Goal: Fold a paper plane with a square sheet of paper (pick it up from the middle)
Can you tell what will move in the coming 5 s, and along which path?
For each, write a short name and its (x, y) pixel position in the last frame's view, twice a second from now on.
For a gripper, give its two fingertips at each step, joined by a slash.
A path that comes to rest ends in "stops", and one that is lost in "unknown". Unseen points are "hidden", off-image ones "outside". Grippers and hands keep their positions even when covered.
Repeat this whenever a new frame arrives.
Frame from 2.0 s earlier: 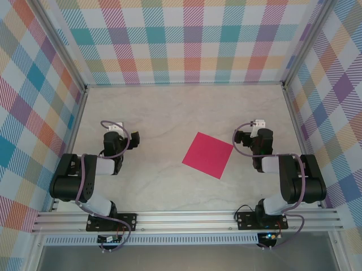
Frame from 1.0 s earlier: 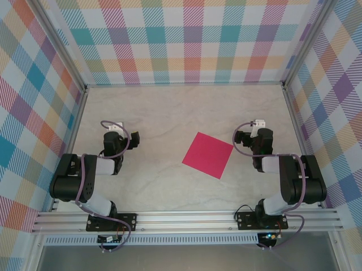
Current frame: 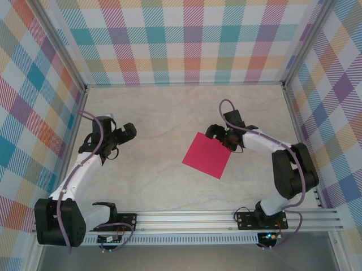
red square paper sheet: (208, 155) (202, 154) (196, 153) (196, 153) (196, 153) (195, 153) (196, 153) (175, 145) (178, 151) stops
robot's left gripper: (114, 137)/(132, 129) (116, 140)/(134, 132) (119, 142)/(136, 134) (120, 141)/(136, 133) (120, 142)/(137, 134) (119, 142)/(136, 133) (119, 142)/(136, 133) (134, 153)/(146, 143) (156, 154)/(161, 151) (172, 149)/(172, 149) (173, 151)/(173, 150)
robot's right gripper: (209, 135)/(225, 143) (197, 136)/(213, 142) (183, 143)/(200, 142) (187, 151)/(205, 147) (187, 153)/(205, 148) (189, 153)/(204, 148) (191, 152)/(200, 151) (173, 142)/(177, 143) (178, 149)/(181, 150) (179, 150)/(182, 151) (180, 151)/(186, 153)

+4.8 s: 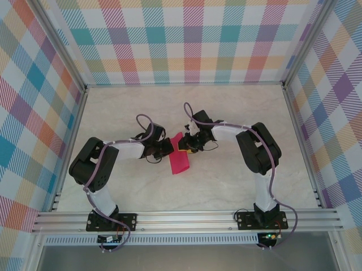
robot's right gripper: (179, 150)/(182, 151) (183, 150)/(191, 152) (182, 150)/(190, 151) (185, 152)/(190, 153) (187, 152)/(191, 153) (188, 152)/(191, 153) (188, 151)/(191, 152) (188, 151)/(191, 153) (188, 151)/(191, 153) (187, 151)/(191, 152) (189, 146)/(196, 148)

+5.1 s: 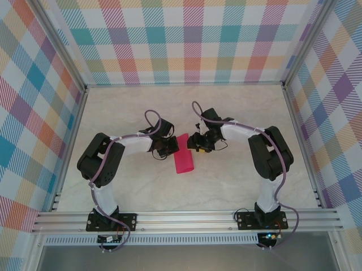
robot's left gripper: (177, 151)/(177, 151) (177, 151)/(177, 151) (177, 151)/(178, 151) (179, 151)/(180, 151) (176, 144)/(178, 143) (177, 147)/(178, 146) (178, 150)/(179, 150) stops
robot's right gripper: (188, 149)/(196, 151) (186, 156)/(193, 157) (187, 156)/(193, 157) (188, 157)/(193, 157) (188, 157)/(193, 157) (188, 157)/(194, 157) (188, 157)/(194, 157) (187, 154)/(194, 154) (184, 149)/(187, 150) (191, 156)/(193, 156) (192, 161)/(194, 162)

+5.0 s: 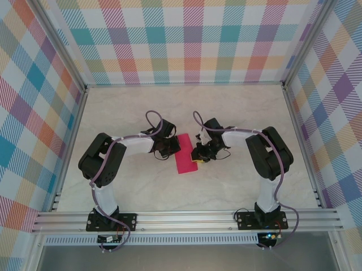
robot's left gripper: (179, 150)/(179, 150) (179, 150)/(179, 150) (180, 149)/(180, 149) (180, 149)/(180, 149) (180, 149)/(180, 149) (180, 150)/(180, 149) (180, 150)/(180, 150) (180, 149)/(180, 149) (178, 151)/(180, 150) (183, 145)/(184, 144) (188, 143)/(190, 142)
robot's right gripper: (192, 161)/(194, 162) (193, 164)/(195, 165) (194, 165)/(197, 166) (194, 159)/(196, 160) (188, 145)/(189, 145) (188, 137)/(189, 137) (188, 136)/(189, 136) (192, 147)/(193, 148) (190, 150)/(191, 150) (187, 156)/(188, 156) (186, 158)/(187, 158)

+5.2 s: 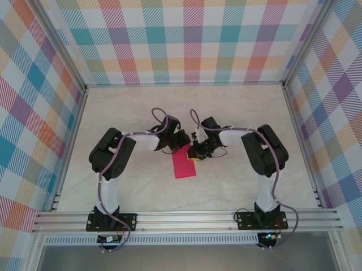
robot's left gripper: (189, 143)/(190, 142) (188, 143)/(189, 143) (191, 142)/(192, 142) (191, 143)/(191, 142) (191, 143)/(191, 142) (191, 143)/(191, 142) (191, 143)/(191, 142) (190, 143)/(191, 142) (190, 143)/(191, 142) (190, 143)/(191, 142) (182, 138)/(188, 134)
robot's right gripper: (187, 158)/(188, 159) (189, 155)/(190, 156) (190, 160)/(191, 160) (190, 161)/(191, 161) (192, 172)/(193, 172) (190, 162)/(191, 162) (188, 156)/(190, 156) (188, 153)/(189, 153) (191, 164)/(192, 164) (196, 179)/(197, 179) (192, 157)/(198, 158)

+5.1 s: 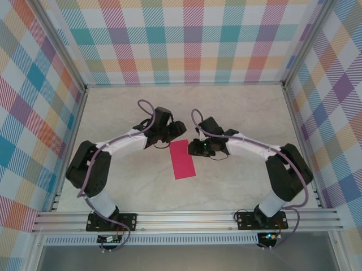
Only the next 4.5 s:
red square paper sheet: (182, 159) (182, 159) (182, 159) (182, 159) (182, 159) (181, 159) (180, 159) (180, 157) (176, 150) (173, 140)
robot's left gripper: (176, 135)/(184, 130) (158, 156)/(167, 150) (165, 166)/(175, 160) (171, 176)/(181, 170) (175, 177)/(183, 170) (176, 174)/(181, 171) (174, 172)/(174, 172) (174, 164)/(174, 164) (170, 148)/(171, 148) (163, 144)/(163, 144)
robot's right gripper: (190, 152)/(195, 153) (181, 148)/(187, 148) (182, 146)/(188, 147) (182, 146)/(188, 148) (182, 146)/(187, 148) (182, 146)/(187, 148) (183, 144)/(191, 147) (195, 144)/(203, 146) (203, 139)/(211, 142) (203, 141)/(212, 143)

